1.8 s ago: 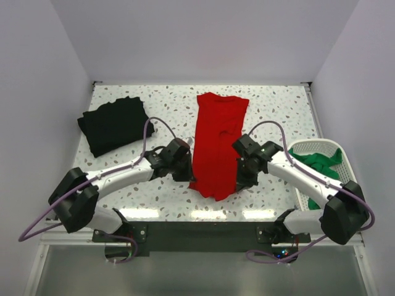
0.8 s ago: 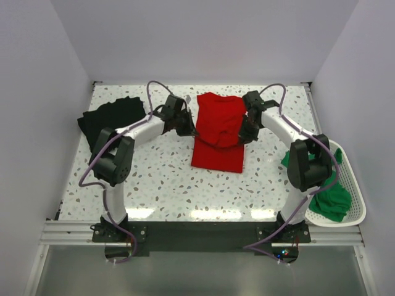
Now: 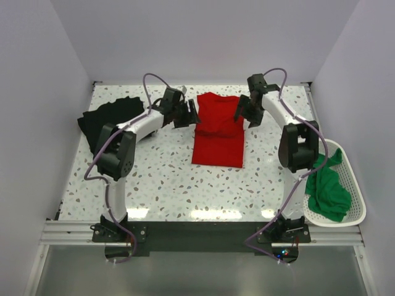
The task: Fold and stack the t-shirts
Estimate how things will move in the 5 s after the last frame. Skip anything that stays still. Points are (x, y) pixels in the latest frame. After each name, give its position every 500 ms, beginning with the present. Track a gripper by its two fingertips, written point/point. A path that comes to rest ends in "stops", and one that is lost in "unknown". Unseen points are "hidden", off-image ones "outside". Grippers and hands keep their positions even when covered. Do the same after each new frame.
robot's left gripper: (189, 125)/(200, 122) (191, 141)/(202, 140) (202, 155)/(213, 155) (202, 159)/(211, 160) (198, 163)/(208, 164) (193, 157)/(205, 159) (181, 158)/(192, 157) (177, 161)/(189, 160) (175, 165)/(186, 164) (174, 169)/(186, 167) (182, 168)/(192, 167)
robot's right gripper: (236, 122)/(248, 127) (226, 132)/(239, 135) (214, 140)/(226, 143) (212, 134)/(223, 136) (217, 110)/(228, 114) (230, 129)/(242, 132) (234, 173)/(243, 176) (233, 172)/(241, 175) (233, 173)/(239, 175) stops

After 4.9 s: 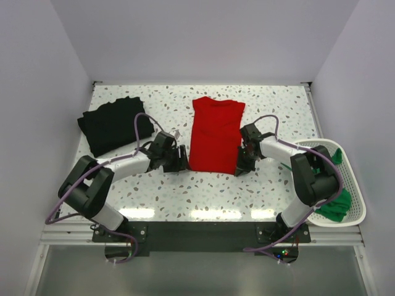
red t-shirt: (216, 135) (216, 135) (216, 136) (215, 139) (216, 144) (217, 146) (218, 147) (219, 143) (219, 140) stops
robot's left gripper: (179, 170)/(190, 169) (187, 168)/(194, 167) (192, 171)/(192, 171) (189, 172)/(189, 172) (186, 171)/(186, 171) (186, 159)/(186, 159) (191, 153)/(191, 153) (192, 136)/(192, 136) (192, 127)/(192, 127) (185, 127)/(194, 124) (179, 135)/(192, 132)
robot's right gripper: (235, 175)/(236, 175) (235, 175)/(236, 175) (236, 175)/(236, 175) (238, 177)/(238, 177) (241, 178)/(241, 178) (245, 172)/(245, 172) (248, 151)/(248, 151) (247, 130)/(247, 130) (243, 120)/(243, 120) (236, 116)/(247, 119) (231, 123)/(244, 126)

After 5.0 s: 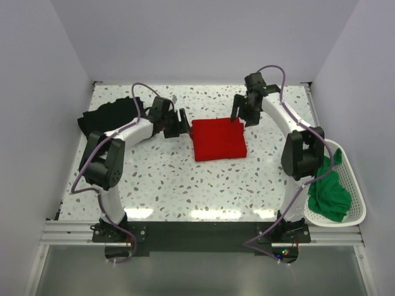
red t-shirt: (218, 139) (218, 139) (218, 139) (218, 139) (219, 139) (218, 139) (201, 138) (174, 131) (155, 120) (144, 111) (136, 109)
robot's left gripper: (180, 135)/(192, 132) (187, 142)/(197, 139) (190, 142)/(199, 138) (190, 139)/(199, 134) (196, 135)/(205, 131) (203, 137)/(203, 137) (184, 134)/(185, 134) (160, 123)/(160, 123) (150, 107)/(150, 107) (141, 93)/(141, 93) (129, 89)/(129, 89)
robot's right gripper: (231, 123)/(244, 126) (218, 143)/(231, 146) (218, 146)/(230, 149) (218, 146)/(230, 149) (218, 146)/(230, 149) (218, 146)/(230, 149) (217, 146)/(229, 149) (220, 150)/(233, 153) (222, 153)/(234, 156) stops

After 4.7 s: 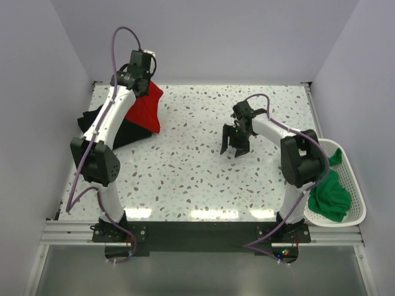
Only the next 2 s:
red t-shirt: (141, 108) (133, 110) (128, 116) (120, 120) (118, 120)
robot's left gripper: (137, 91)/(137, 91) (125, 94)/(125, 94) (113, 104)/(113, 104) (71, 112)/(92, 109) (113, 112)/(133, 109)
robot's right gripper: (222, 153)/(235, 156) (222, 154)/(235, 157) (221, 152)/(234, 155) (224, 146)/(238, 149) (231, 150)/(246, 152)

